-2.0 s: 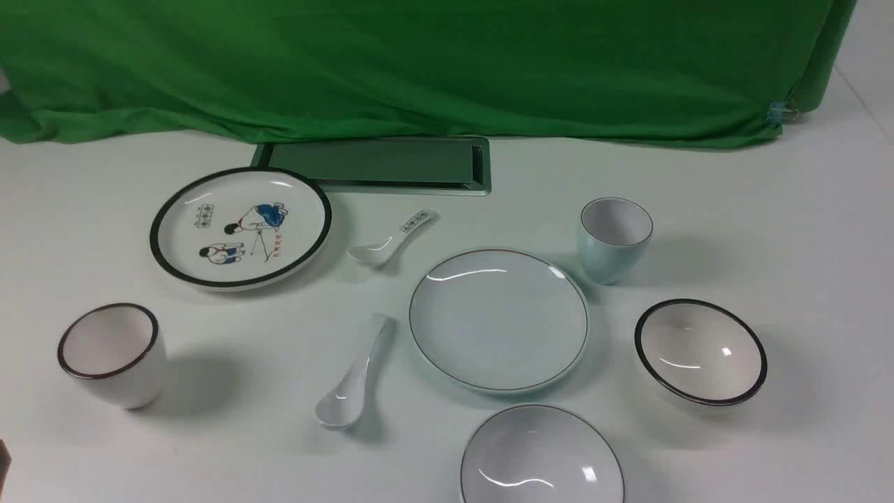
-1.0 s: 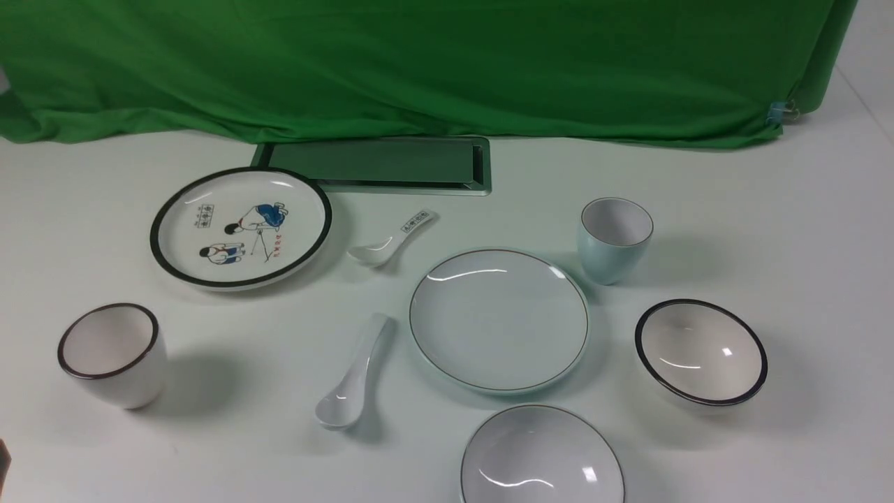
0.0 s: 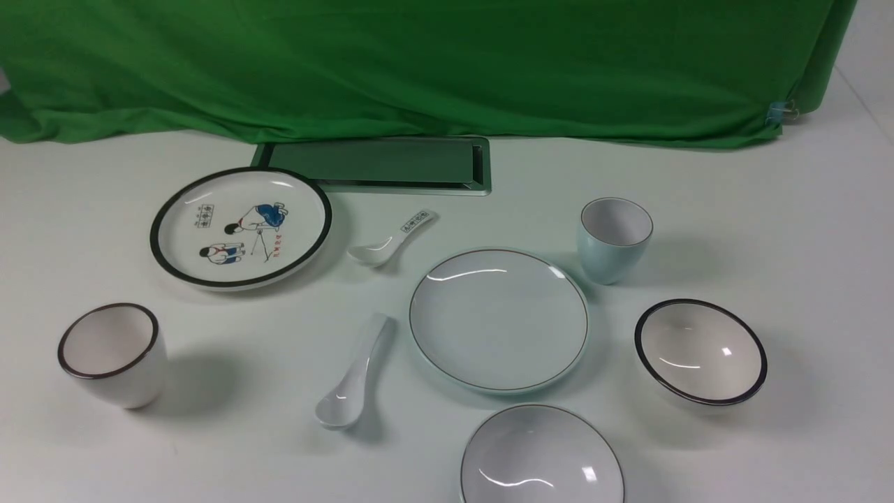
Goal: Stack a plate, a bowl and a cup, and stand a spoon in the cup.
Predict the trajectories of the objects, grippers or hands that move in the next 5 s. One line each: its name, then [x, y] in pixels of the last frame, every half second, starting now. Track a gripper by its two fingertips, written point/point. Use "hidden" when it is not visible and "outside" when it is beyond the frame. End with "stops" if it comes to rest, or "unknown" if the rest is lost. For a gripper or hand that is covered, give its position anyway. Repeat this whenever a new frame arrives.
pale blue bowl: [542, 475] [542, 475] [542, 475] [542, 475] [537, 452] [517, 354] [503, 330] [489, 306] stops
pale blue cup: [615, 240] [615, 240] [615, 240] [615, 240] [615, 240] [615, 240] [615, 240] [615, 240] [615, 240] [548, 227] [489, 289]
robot's left gripper: outside outside outside [274, 422]/[275, 423] [320, 432]/[320, 433] [306, 449]/[307, 450] [286, 427]/[287, 428] [290, 406]/[291, 407] [299, 388]/[300, 389] [258, 337]/[259, 338] [252, 327]/[259, 329]
robot's right gripper: outside outside [859, 361]/[860, 360] [637, 474]/[666, 446] [574, 493]/[602, 475] [557, 303]/[564, 299] [522, 292]/[545, 284] [618, 187]/[661, 166] [620, 237]/[641, 231] [553, 212]/[559, 209] [500, 268]/[506, 265]

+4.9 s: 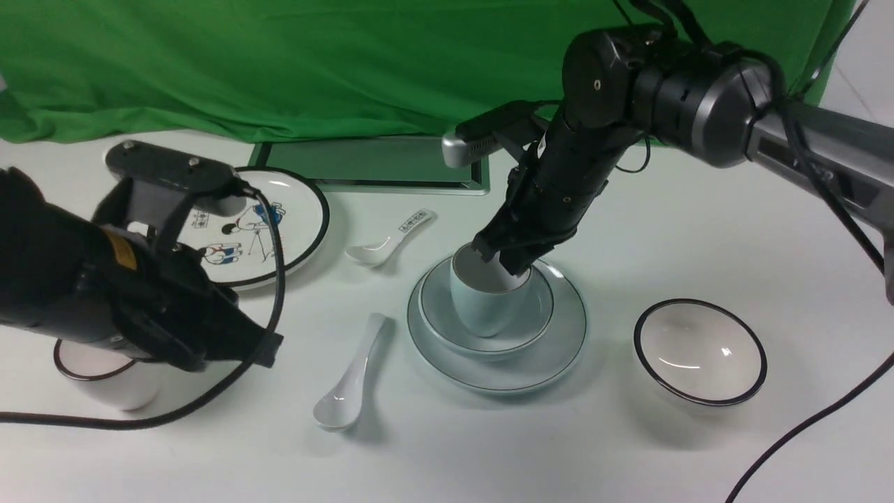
plain white ceramic spoon: [352, 376] [344, 365] [337, 355] [422, 262] [506, 197] [503, 235] [506, 244] [510, 253] stops
robot's left gripper: [238, 319]/[241, 320] [318, 338]/[363, 358] [362, 344]/[388, 354] [423, 159]/[436, 162] [511, 151]/[523, 156] [499, 168]/[536, 182] [180, 177]/[189, 180] outside outside stops
robot's right gripper: [503, 271]/[509, 267] [517, 242]/[550, 217] [615, 85]/[660, 47] [680, 16]/outside outside outside [824, 38]/[848, 22] [863, 97]/[879, 86] outside outside outside

